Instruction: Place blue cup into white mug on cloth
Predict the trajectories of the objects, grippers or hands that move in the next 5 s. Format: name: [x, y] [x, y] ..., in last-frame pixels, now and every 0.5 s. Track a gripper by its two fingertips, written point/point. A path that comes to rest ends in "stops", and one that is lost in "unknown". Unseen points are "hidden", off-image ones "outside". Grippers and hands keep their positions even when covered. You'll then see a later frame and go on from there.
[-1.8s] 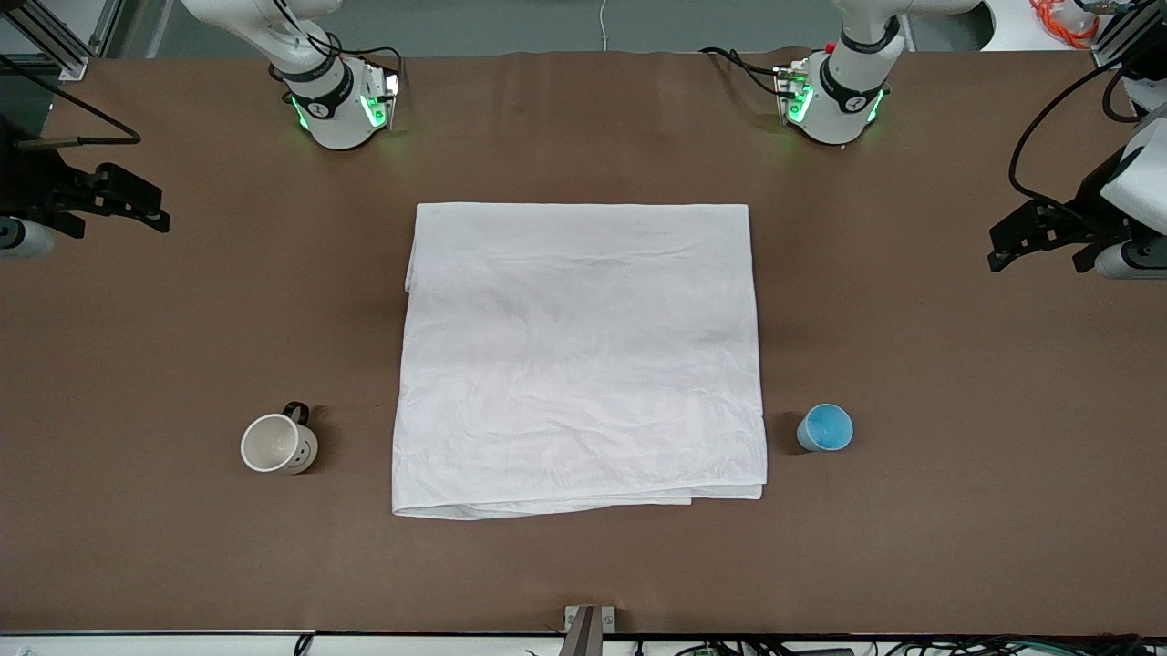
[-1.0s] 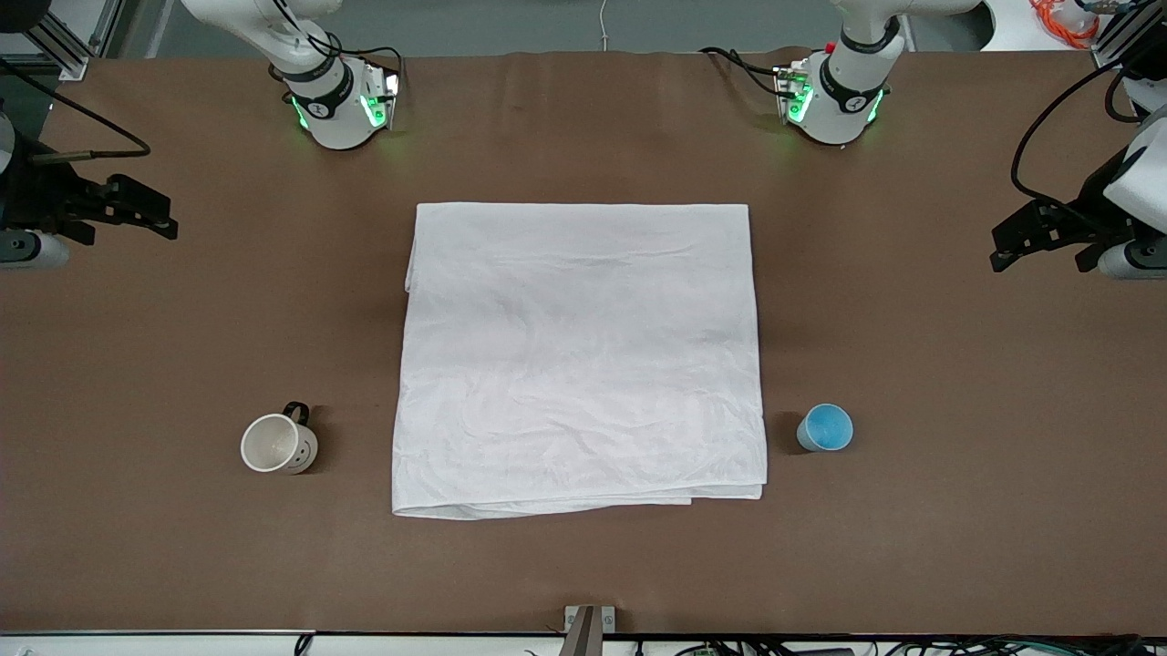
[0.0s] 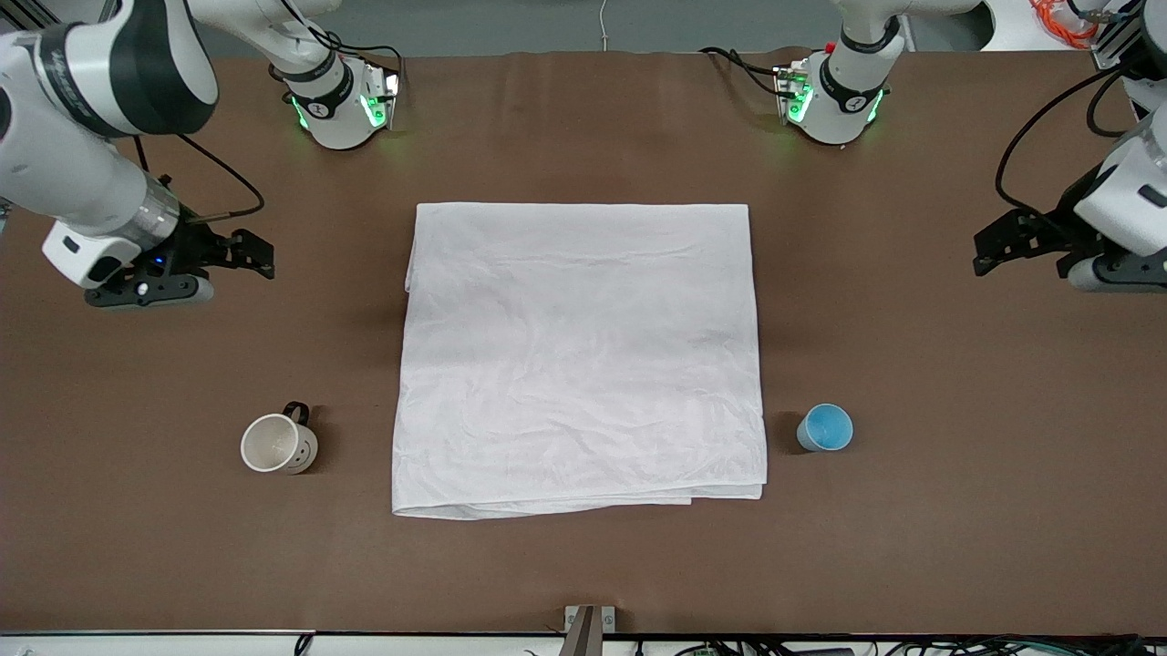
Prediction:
white mug with black handle: [279, 443] [279, 443] [279, 443] [279, 443] [279, 443] [279, 443] [281, 446] [284, 449] [286, 452] [293, 447] [389, 412]
robot's left gripper: [979, 270]/[1055, 271] [917, 302]/[986, 308] [862, 377]/[923, 386] [794, 398]/[845, 409] [781, 420]/[828, 426] [784, 422]/[827, 427] [791, 424]/[810, 426] [799, 425]/[801, 426] [812, 411]/[814, 411] [798, 400]/[800, 400] [789, 400]/[791, 401]
robot's right gripper: [207, 279]/[268, 272] [242, 323]/[297, 317] [254, 362]/[307, 359] [256, 385]/[307, 382] [260, 412]/[310, 409] [261, 422]/[310, 420] [271, 423]/[305, 422] [285, 424]/[295, 424] [290, 423]/[295, 423] [287, 417]/[292, 417] [380, 384]/[385, 384]

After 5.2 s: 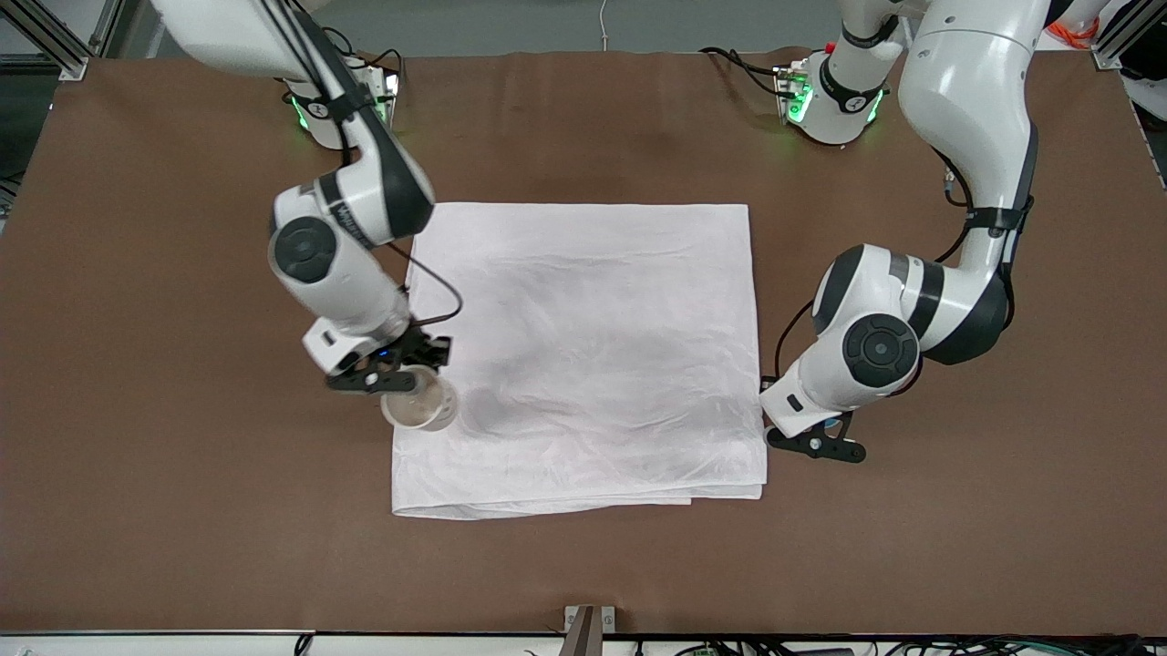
white mug with black handle: [419, 401] [531, 352] [550, 346] [555, 344] stops
blue cup: [826, 421] [844, 419] hidden hidden [788, 403] [728, 378] [649, 346] [605, 322] [580, 306] [573, 319] [567, 330]
robot's left gripper: [791, 401]/[793, 402] [805, 404]/[807, 405] [813, 400]/[815, 401] [809, 401]/[811, 401] [771, 394]/[774, 395] [693, 370]/[695, 371] [621, 337]/[623, 338] [584, 318]/[586, 319] [555, 302]/[557, 303] [547, 318]/[549, 318] [548, 319]/[550, 320]
robot's right gripper: [426, 366]/[431, 366] [534, 320]/[539, 320] [550, 317]/[556, 317] [541, 316]/[569, 315] [521, 297]/[570, 296] [459, 264]/[517, 265] [252, 263]/[316, 263] [128, 257]/[199, 256] [99, 257]/[173, 259] stops

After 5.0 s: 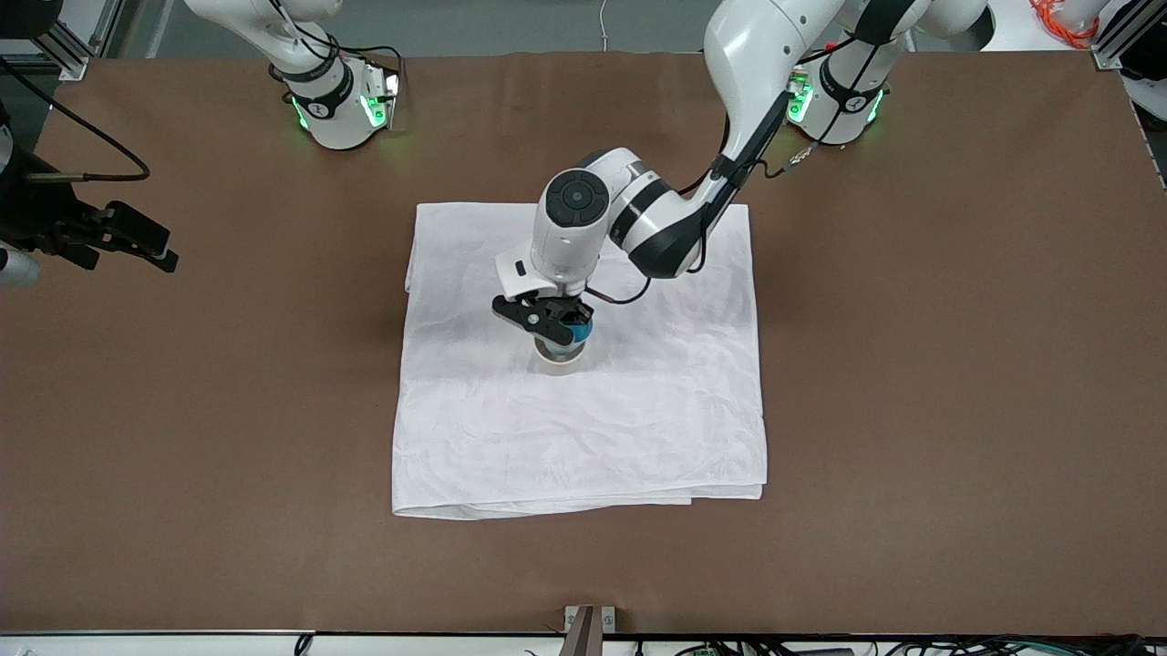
robot's left gripper: [548, 319]/[550, 320] [544, 320]/[555, 326] [538, 311]/[560, 322] [672, 325]/[714, 334] [830, 370]/[902, 369] [1006, 337]/[1086, 335] [1041, 290]/[1120, 285] [1041, 278]/[1118, 273] [1039, 284]/[1115, 278] [1032, 275]/[1108, 269] [1026, 274]/[1102, 269]
robot's right gripper: [99, 263]/[172, 265] [99, 262]/[172, 265] [103, 262]/[175, 264] [114, 262]/[187, 263] [120, 263]/[193, 263] [145, 262]/[218, 259] [174, 262]/[242, 258] [209, 261]/[271, 255] [221, 264]/[283, 257] [144, 251]/[217, 249] [108, 253]/[182, 250]

